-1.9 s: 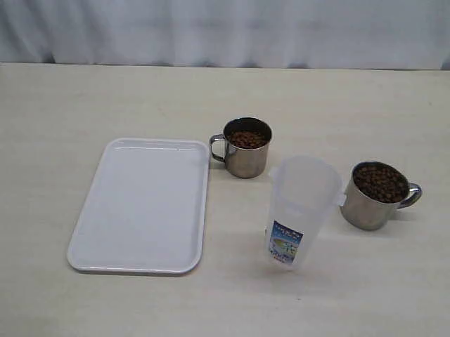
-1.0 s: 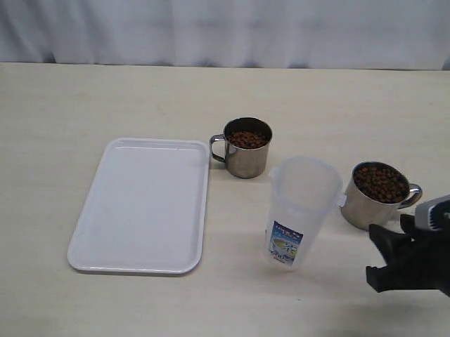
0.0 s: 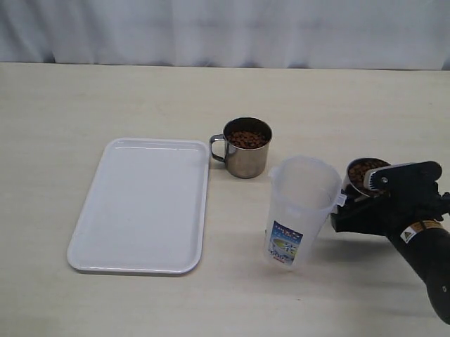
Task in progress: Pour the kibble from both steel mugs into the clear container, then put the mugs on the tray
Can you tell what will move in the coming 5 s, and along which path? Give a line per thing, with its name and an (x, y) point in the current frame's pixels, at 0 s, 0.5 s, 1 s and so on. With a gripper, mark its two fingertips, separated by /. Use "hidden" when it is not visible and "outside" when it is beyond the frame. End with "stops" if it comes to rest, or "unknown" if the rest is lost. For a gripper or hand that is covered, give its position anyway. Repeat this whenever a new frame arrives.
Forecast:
steel mug: (366, 190) (365, 189) (374, 180) (367, 165) (385, 152) (402, 138) (416, 128) (415, 132) (416, 140) (427, 139) hidden
robot's right gripper: (344, 188)/(389, 179) (335, 190)/(373, 181) (356, 174)/(397, 171) (346, 166)/(385, 160) (354, 173)/(396, 166) (388, 124)/(440, 115) (396, 123)/(448, 116) (395, 130)/(445, 123) (389, 138)/(437, 125) (408, 132)/outside (449, 111)/outside

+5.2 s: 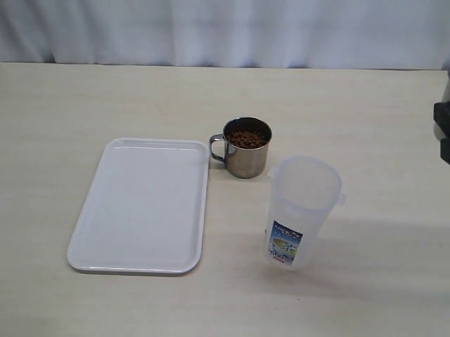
steel mug: hidden hidden (380, 108) (369, 114) (354, 124) (356, 126) (354, 129) (352, 123) (352, 121) (352, 127) (351, 130)
robot's right gripper: (447, 103)/outside (387, 119)/(434, 88) (356, 137)/(392, 92) (345, 143)/(376, 93) (342, 151)/(364, 100) (347, 156)/(367, 104) (345, 159)/(362, 106) (346, 151)/(357, 98) (347, 144)/(353, 90) (352, 153)/(351, 101) (354, 152)/(348, 101)

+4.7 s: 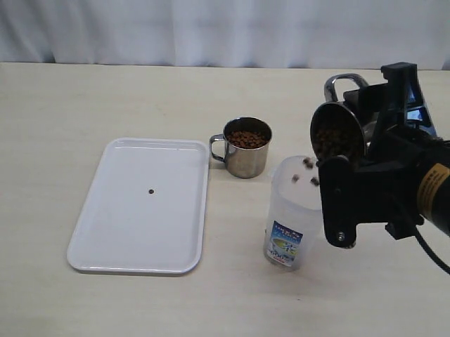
steel mug: (352, 130) (350, 130) (347, 128) (347, 124) (348, 121) (351, 119) (352, 118) (353, 117) (349, 110) (344, 104) (341, 104)
robot's right gripper: (353, 153)/(350, 101) (352, 153)/(346, 102) (351, 146)/(340, 97) (352, 142)/(337, 94) (352, 138)/(335, 92) (354, 135)/(333, 91) (355, 133)/(331, 91) (355, 132)/(330, 92) (352, 135)/(326, 95) (349, 118)/(315, 84) (347, 117)/(309, 89)

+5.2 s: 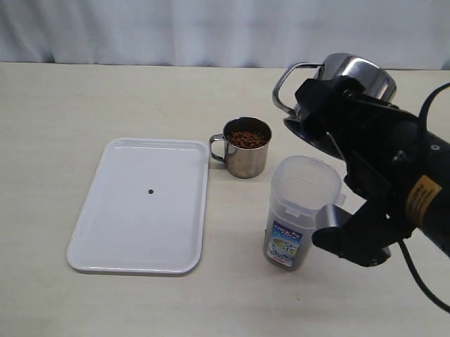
steel mug: (340, 105) (342, 106) (350, 104) (397, 80) (415, 64) (419, 39) (430, 55) (362, 115) (330, 136) (312, 151) (310, 158)
robot's right gripper: (345, 122)/(306, 95) (355, 116)/(312, 92) (350, 124)/(319, 88) (373, 107)/(397, 31) (394, 91)/outside (359, 49)/(429, 6) (428, 52)/outside (339, 94)/(375, 80) (311, 138)/(340, 123) (292, 162)/(315, 143) (290, 167)/(315, 143)

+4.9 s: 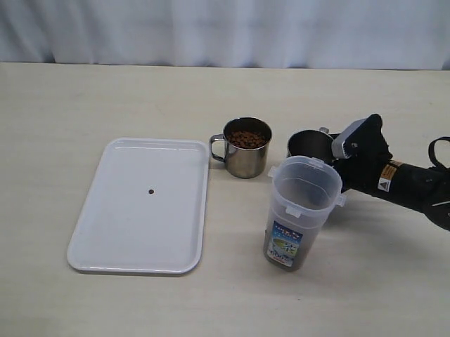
robot's left gripper: outside outside outside outside outside outside outside outside outside outside (12, 152)/(12, 152)
robot's right gripper: (290, 166)/(314, 142) (298, 158)/(325, 132) (388, 106)/(422, 102) outside outside outside outside outside outside stops

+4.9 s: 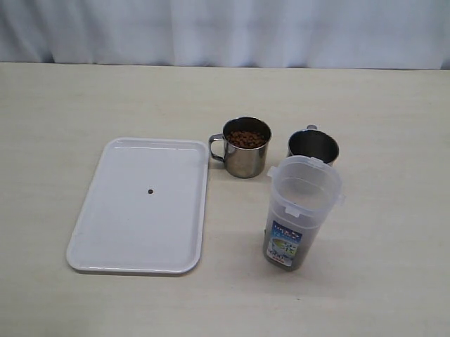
steel mug: (246, 147) (246, 147) (247, 147) (248, 147) (248, 147) (248, 147) (245, 146) (237, 131) (215, 100) (214, 85) (239, 107)
robot's left gripper: outside (143, 157)/(143, 157) (209, 144)/(220, 165) (217, 144)/(235, 174) (226, 152)/(238, 186) (228, 140)/(246, 169) (237, 137)/(254, 162) (243, 134)/(257, 156) (205, 73)/(228, 98) (200, 72)/(228, 109) (227, 80)/(252, 123)

